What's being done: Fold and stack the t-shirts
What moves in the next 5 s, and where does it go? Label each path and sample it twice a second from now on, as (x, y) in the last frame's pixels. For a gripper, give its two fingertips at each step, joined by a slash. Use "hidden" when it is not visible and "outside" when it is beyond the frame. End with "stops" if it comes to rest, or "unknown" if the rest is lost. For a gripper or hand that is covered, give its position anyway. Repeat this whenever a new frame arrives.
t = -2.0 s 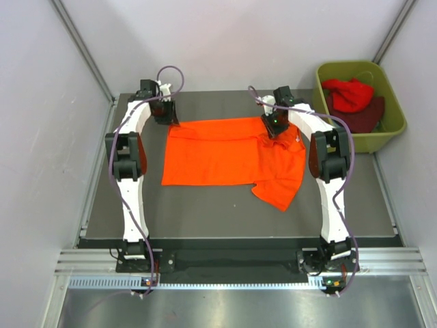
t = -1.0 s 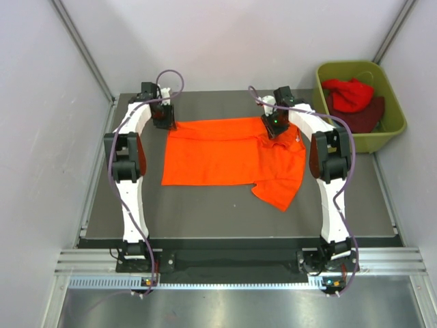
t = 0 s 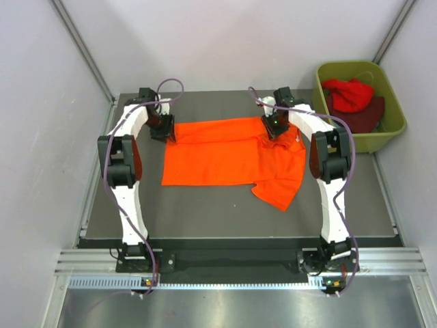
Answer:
robot's left gripper: (167, 142)/(175, 142) (171, 123)/(173, 123) (182, 128)/(182, 128) (181, 142)/(181, 142) (178, 144)/(178, 144) (180, 140)/(180, 140) (178, 152)/(178, 152) (174, 136)/(179, 135) (179, 141)/(185, 141) (178, 141)/(184, 141) (176, 139)/(181, 139)
robot's right gripper: (270, 139)/(274, 137) (270, 139)/(274, 137) (271, 137)/(274, 135) (271, 137)/(274, 135) (270, 137)/(274, 135) (270, 137)/(274, 135) (270, 137)/(274, 135) (270, 137)/(274, 135) (273, 135)/(277, 133) (294, 128)/(299, 126) (289, 133)/(294, 131)

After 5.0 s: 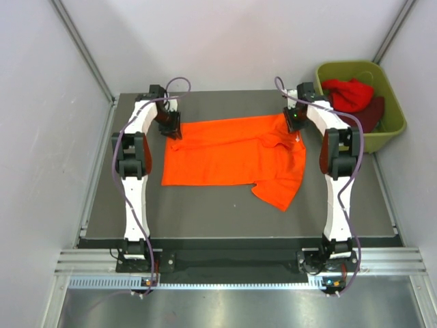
orange t-shirt: (239, 156) (239, 155) (238, 154) (239, 154) (239, 154) (238, 149) (237, 145) stops
robot's left gripper: (176, 139)/(181, 139) (173, 128)/(183, 127) (170, 118)/(180, 119) (167, 123)/(177, 124) (173, 128)/(173, 128) (173, 119)/(173, 119) (157, 114)/(174, 114) (150, 120)/(171, 119) (172, 139)/(181, 137) (173, 159)/(181, 156) (168, 154)/(182, 149)
robot's right gripper: (289, 133)/(294, 131) (291, 128)/(296, 126) (290, 125)/(296, 123) (290, 124)/(296, 122) (289, 124)/(295, 122) (289, 122)/(295, 120) (288, 118)/(294, 116) (296, 124)/(304, 120) (286, 152)/(293, 146) (273, 195)/(275, 187) (278, 203)/(279, 194)

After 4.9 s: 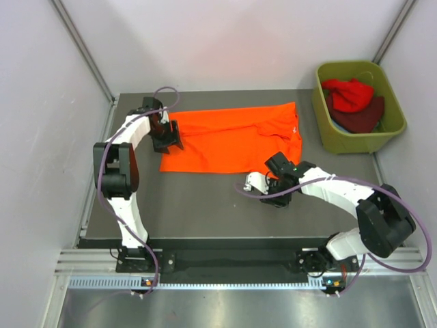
orange t-shirt: (238, 144) (238, 144) (238, 144) (237, 143) (237, 139) (236, 133) (235, 130) stops
robot's left gripper: (170, 153)/(183, 149) (163, 164)/(176, 159) (157, 168)/(170, 162) (165, 168)/(165, 168) (164, 156)/(164, 156) (168, 138)/(168, 138) (167, 132)/(167, 132) (161, 136)/(170, 131) (167, 129)/(171, 126) (179, 137)/(179, 137) (177, 129)/(177, 129)
robot's right gripper: (278, 205)/(279, 196) (276, 200)/(277, 191) (279, 192)/(279, 192) (277, 180)/(277, 180) (285, 155)/(285, 155) (286, 134)/(286, 134) (287, 115)/(287, 115) (280, 109)/(280, 109) stops

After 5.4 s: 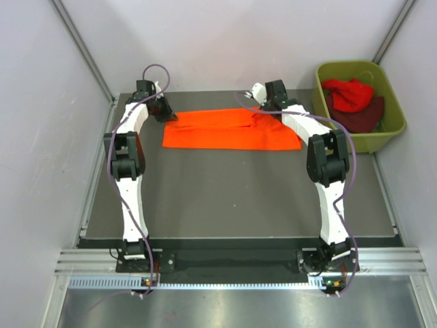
orange t-shirt: (234, 128) (234, 128) (234, 128) (234, 128) (234, 128) (234, 128) (235, 129) (237, 131) (239, 133) (237, 137) (236, 138)
robot's left gripper: (177, 119)/(177, 119) (177, 128)/(177, 128) (178, 132)/(178, 132) (175, 129)/(180, 127) (161, 123)/(173, 115) (160, 134)/(172, 128) (171, 134)/(171, 134) (172, 144)/(172, 144) (193, 169)/(193, 169) (183, 180)/(195, 176) (177, 155)/(189, 152)
robot's right gripper: (281, 109)/(281, 109) (281, 112)/(281, 112) (280, 113)/(280, 113) (281, 114)/(291, 102) (282, 112)/(297, 102) (281, 132)/(296, 129) (282, 138)/(292, 137) (286, 133)/(287, 132) (280, 118)/(282, 118) (278, 116)/(285, 114) (281, 108)/(294, 105)

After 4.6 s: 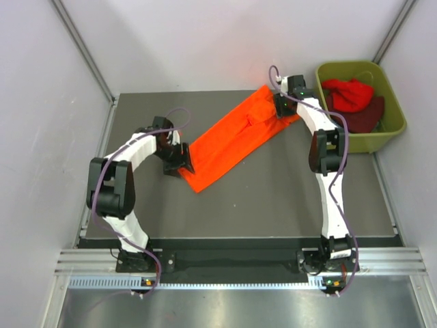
orange t-shirt: (236, 137) (236, 138) (236, 138) (236, 138) (236, 138) (236, 138) (236, 137) (234, 145) (232, 154) (230, 157) (227, 159)
robot's left gripper: (181, 176)/(194, 172) (176, 153)/(187, 151) (173, 154)/(180, 152) (173, 158)/(179, 156) (170, 160)/(177, 157) (174, 165)/(179, 163) (179, 163)/(179, 163) (181, 181)/(181, 181) (195, 199)/(195, 199) (200, 211)/(200, 211) (205, 213)/(205, 213)
robot's right gripper: (278, 117)/(288, 114) (280, 111)/(292, 109) (275, 130)/(287, 129) (274, 127)/(285, 126) (274, 127)/(285, 126) (274, 127)/(285, 126) (274, 127)/(285, 126) (273, 124)/(284, 122) (262, 117)/(273, 115) (249, 116)/(260, 114) (241, 112)/(252, 111)

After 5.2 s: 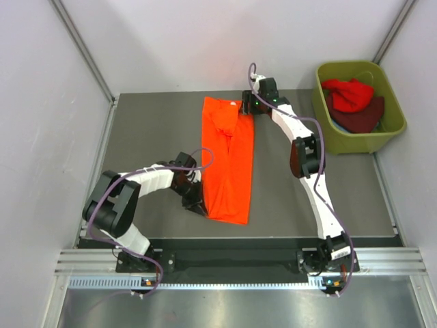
orange t-shirt: (227, 159) (227, 161) (227, 161) (227, 161) (227, 161) (227, 161) (227, 161) (228, 159) (228, 148) (229, 138) (229, 137)
robot's left gripper: (208, 215)/(208, 215) (208, 211)/(217, 210) (199, 197)/(212, 195) (195, 214)/(206, 211) (196, 216)/(206, 212) (201, 215)/(209, 211) (206, 213)/(206, 213) (206, 212)/(206, 212) (213, 183)/(213, 183) (209, 157)/(209, 157) (211, 142)/(211, 142)
robot's right gripper: (239, 112)/(250, 111) (242, 112)/(255, 111) (263, 145)/(278, 150) (258, 195)/(268, 205) (243, 206)/(252, 213) (242, 207)/(251, 213) (243, 215)/(246, 217) (249, 214)/(249, 214) (252, 178)/(252, 178) (254, 157)/(254, 157) (248, 142)/(248, 142)

